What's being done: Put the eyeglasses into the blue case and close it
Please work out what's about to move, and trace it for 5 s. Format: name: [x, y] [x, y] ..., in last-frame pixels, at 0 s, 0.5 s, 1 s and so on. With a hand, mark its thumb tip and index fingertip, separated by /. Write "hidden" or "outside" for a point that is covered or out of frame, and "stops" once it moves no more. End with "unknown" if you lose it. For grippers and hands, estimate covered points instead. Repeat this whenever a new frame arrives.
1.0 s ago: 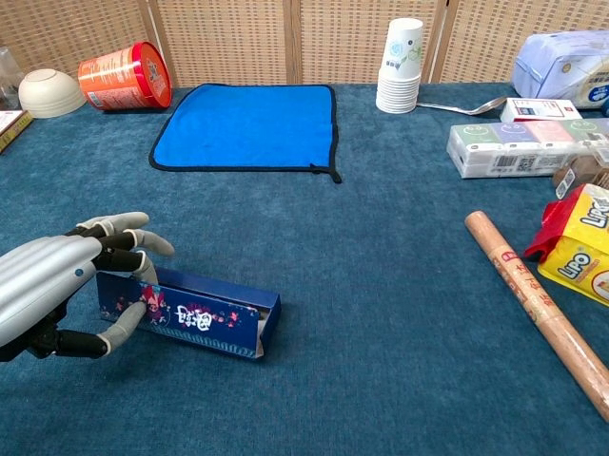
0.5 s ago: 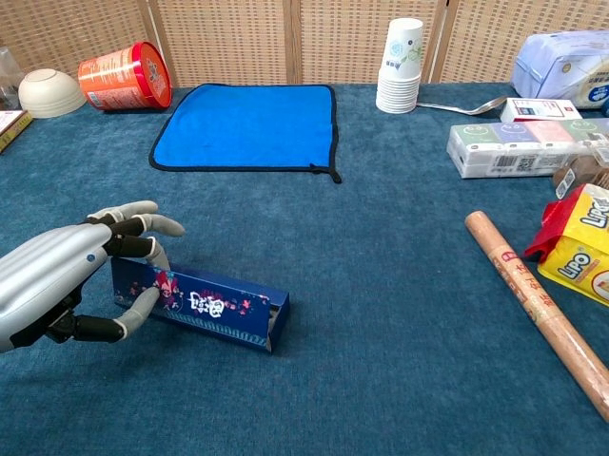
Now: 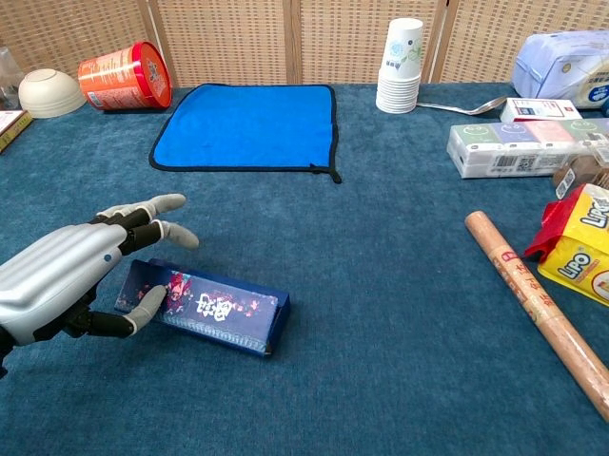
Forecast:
dark blue glasses case: [203, 306] [204, 305] [204, 304] [204, 303] [204, 302] [203, 302] [201, 301] [193, 297] [180, 268] [176, 255] [175, 254]
five-fingered robot hand: [162, 289]/[195, 244] [171, 280]/[203, 204] [173, 270]/[201, 199] [167, 256]/[197, 182] [146, 284]/[188, 195] [138, 319]/[195, 228] [160, 316]/[202, 252] [167, 311]/[200, 263] [158, 284]/[184, 238] [150, 272]/[182, 196] [76, 250]/[104, 151]

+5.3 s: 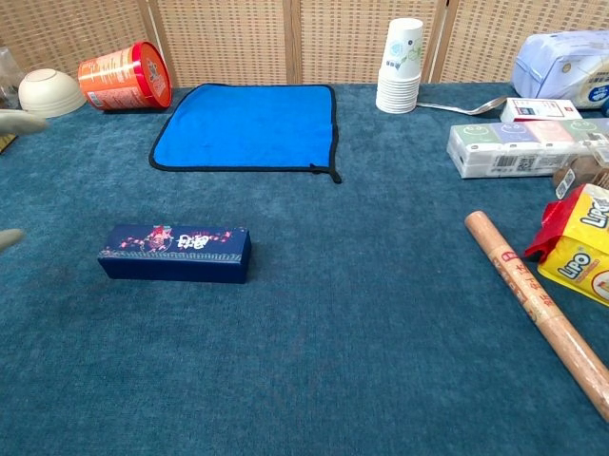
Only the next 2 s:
robot's left hand: [29, 171] outside outside outside outside

